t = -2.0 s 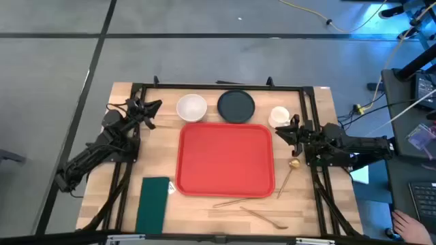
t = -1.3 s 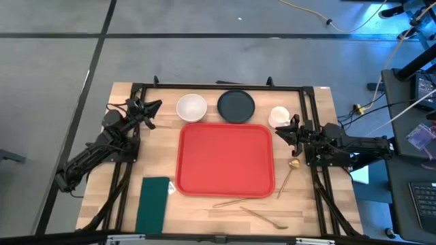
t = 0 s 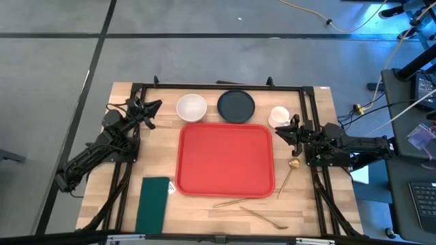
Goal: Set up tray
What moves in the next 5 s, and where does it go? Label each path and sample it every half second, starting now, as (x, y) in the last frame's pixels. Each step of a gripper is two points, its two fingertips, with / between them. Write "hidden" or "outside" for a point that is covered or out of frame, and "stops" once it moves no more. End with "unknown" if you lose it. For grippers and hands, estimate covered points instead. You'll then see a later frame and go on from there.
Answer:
robot's left gripper: (162, 101)/(162, 102) (162, 101)/(162, 102) (162, 101)/(162, 102) (162, 101)/(162, 102) (158, 96)/(161, 100) (158, 96)/(161, 100) (158, 96)/(161, 100) (154, 93)/(158, 96) (155, 94)/(159, 97) stops
robot's right gripper: (275, 131)/(275, 128) (276, 130)/(275, 127) (285, 116)/(284, 114) (284, 115)/(284, 114) (285, 114)/(285, 113) (285, 115)/(284, 113) (290, 106)/(291, 103) (293, 97)/(299, 96) (288, 105)/(295, 105) (286, 108)/(292, 107) (283, 113)/(290, 111)

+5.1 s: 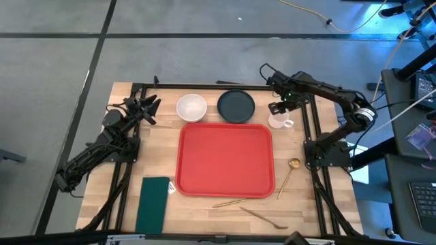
white mug: (279, 118) (277, 118) (263, 105) (240, 103) (222, 116) (206, 133) (205, 135) (203, 137) (202, 138) (201, 140) (200, 142)
robot's right gripper: (283, 113)/(289, 111) (282, 114)/(284, 114) (273, 99)/(273, 98) (247, 95)/(247, 95) (217, 110)/(217, 110) (208, 124)/(208, 124) (205, 129)/(205, 129) (206, 131)/(206, 131) (206, 132)/(206, 130) (201, 134)/(202, 132) (195, 128)/(196, 126)

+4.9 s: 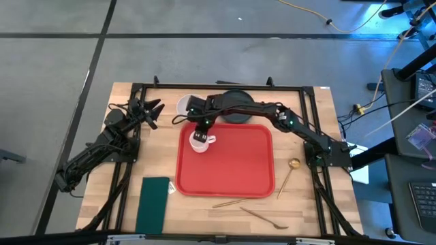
robot's right gripper: (197, 132)/(198, 130) (210, 121)/(210, 118) (217, 133)/(217, 130) (214, 134)/(214, 133) (214, 145)/(214, 145) (209, 151)/(209, 151) (200, 158)/(200, 158) (192, 144)/(192, 144) (207, 152)/(207, 152) (200, 152)/(200, 152) (192, 148)/(192, 148)

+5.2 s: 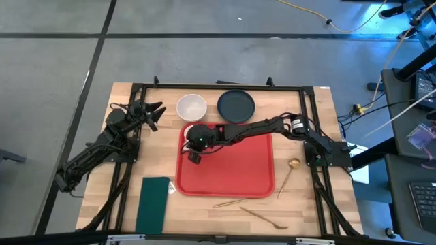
dark teal plate: (236, 106) (236, 106) (236, 106) (236, 106) (236, 106) (236, 106) (236, 106) (235, 105) (234, 111) (228, 136) (216, 159)
robot's right gripper: (187, 146)/(187, 146) (178, 138)/(178, 138) (193, 130)/(195, 127) (232, 109)/(238, 101) (239, 85)/(246, 79) (243, 93)/(250, 90) (248, 98)/(255, 95) (250, 100)/(252, 99) (246, 90)/(246, 90) (237, 125)/(237, 125) (223, 145)/(223, 145)

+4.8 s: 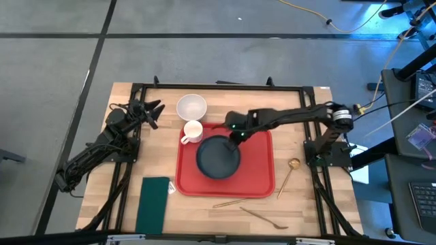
dark teal plate: (218, 157) (214, 162) (211, 166) stops
robot's left gripper: (162, 101)/(165, 106) (163, 103)/(166, 108) (163, 103)/(166, 108) (163, 103)/(166, 108) (162, 102)/(166, 107) (162, 102)/(166, 106) (161, 101)/(165, 105) (161, 101)/(165, 105) (164, 104)/(168, 107) (175, 98)/(180, 102) (177, 101)/(183, 104)
robot's right gripper: (230, 141)/(230, 141) (224, 151)/(224, 151) (222, 151)/(222, 151) (220, 149)/(223, 146) (208, 103)/(211, 100) (206, 94)/(209, 91) (203, 103)/(206, 101) (201, 97)/(204, 95) (207, 104)/(210, 101) (224, 104)/(228, 101) (224, 105)/(227, 102)

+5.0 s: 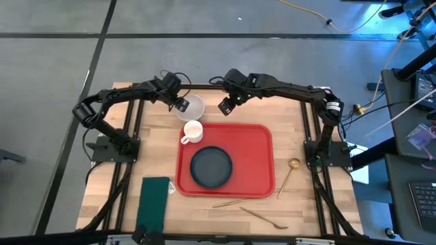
white bowl: (189, 108) (187, 108) (197, 126) (211, 154) (214, 165) (211, 165) stops
robot's left gripper: (177, 101)/(183, 104) (178, 99)/(179, 99) (193, 105)/(193, 105) (209, 139)/(209, 139) (208, 151)/(208, 151) (204, 150)/(204, 150) (204, 149)/(205, 149) (202, 149)/(204, 151) (200, 147)/(203, 151) (188, 133)/(191, 138) (163, 172)/(164, 178)
robot's right gripper: (224, 105)/(227, 102) (228, 114)/(232, 110) (238, 130)/(240, 127) (254, 133)/(255, 131) (254, 139)/(255, 136) stops

